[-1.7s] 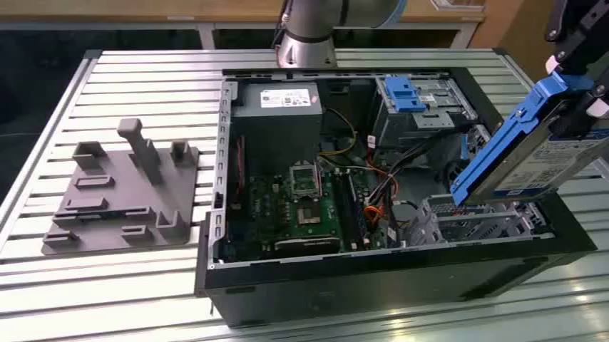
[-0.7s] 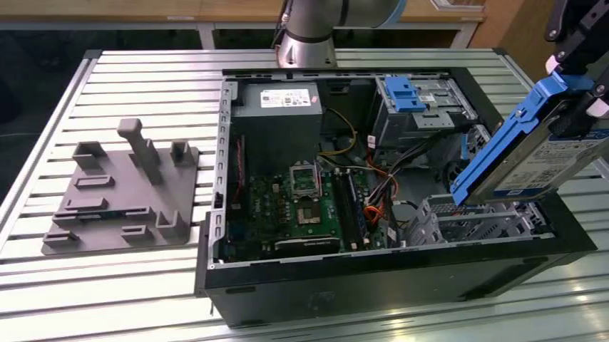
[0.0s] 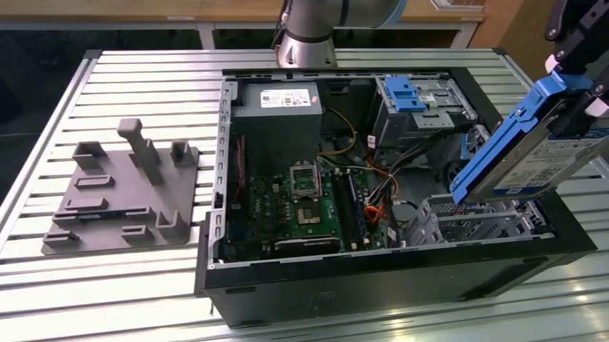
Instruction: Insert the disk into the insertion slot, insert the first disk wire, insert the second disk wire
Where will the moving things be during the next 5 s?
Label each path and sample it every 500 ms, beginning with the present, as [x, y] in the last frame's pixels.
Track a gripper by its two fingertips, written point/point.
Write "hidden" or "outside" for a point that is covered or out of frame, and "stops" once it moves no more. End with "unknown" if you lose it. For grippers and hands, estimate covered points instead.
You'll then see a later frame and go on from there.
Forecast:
gripper: [538, 105]/[558, 127] [537, 102]/[555, 124] [535, 98]/[552, 121] [535, 99]/[552, 122] [536, 99]/[553, 122] [538, 100]/[556, 123] [539, 102]/[557, 125] [536, 104]/[554, 127] [534, 105]/[551, 128] [531, 105]/[548, 128] [527, 104]/[543, 126]

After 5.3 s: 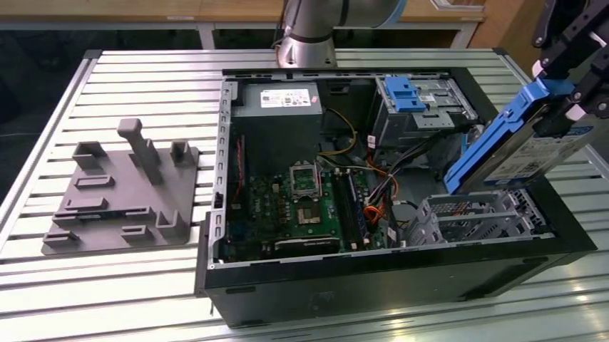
hard disk in blue caddy: [532, 136] [530, 138] [528, 141] [526, 143] [524, 146] [523, 148] [521, 151] [519, 154] [517, 156] [516, 159] [514, 161]
gripper: [525, 106]/[542, 128] [523, 109]/[539, 130] [520, 112]/[537, 133] [519, 114]/[535, 136] [516, 117]/[532, 139] [514, 121]/[530, 142] [512, 124]/[527, 146] [510, 127]/[526, 149] [509, 130]/[524, 152] [507, 133]/[522, 155] [504, 137]/[519, 159]

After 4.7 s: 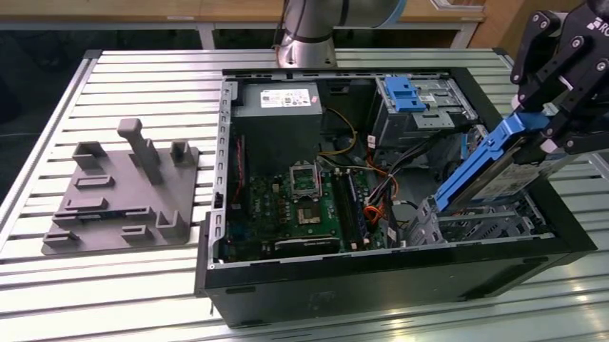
hard disk in blue caddy: [515, 160] [513, 162] [511, 165] [508, 167] [506, 170] [505, 171] [503, 173] [502, 174] [501, 176] [500, 178] [498, 179]
gripper: [506, 135]/[521, 156] [502, 138]/[516, 160] [498, 141]/[511, 163] [495, 144]/[508, 166] [492, 148]/[506, 169] [490, 151]/[503, 173] [491, 154]/[503, 175] [490, 156]/[502, 177] [488, 159]/[500, 180] [485, 164]/[496, 185] [481, 169]/[492, 190]

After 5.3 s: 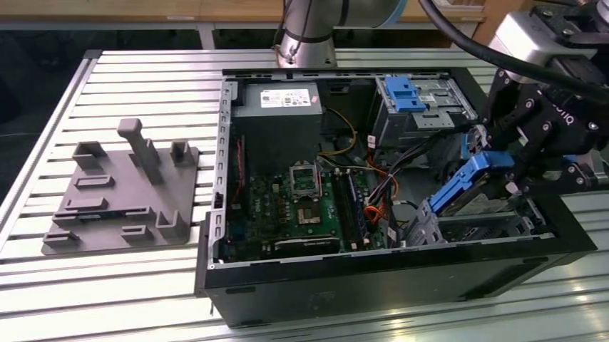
hard disk in blue caddy: [497, 181] [482, 194] [468, 207] [454, 220] stops
gripper: [479, 170]/[491, 193] [477, 165]/[494, 197] [477, 165]/[494, 197] [476, 162]/[496, 199] [476, 160]/[498, 201] [476, 159]/[498, 201] [476, 159]/[498, 201] [478, 159]/[500, 200] [482, 155]/[504, 195] [483, 147]/[504, 185] [482, 138]/[503, 174]

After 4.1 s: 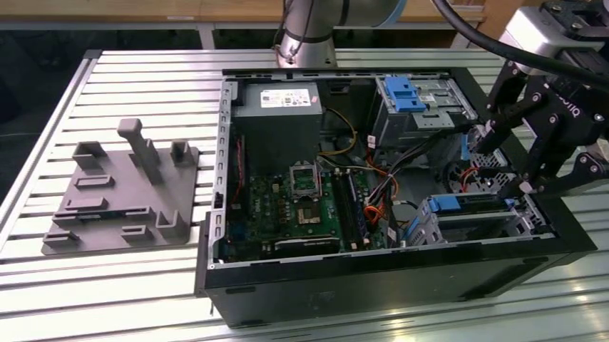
gripper: [483, 154]/[505, 194] [482, 145]/[504, 182] [483, 137]/[504, 173] [492, 137]/[514, 173] [493, 141]/[514, 176] [488, 141]/[508, 175] [487, 145]/[508, 178] [486, 147]/[507, 180] [486, 148]/[506, 179] [486, 153]/[503, 180] [484, 156]/[502, 182]

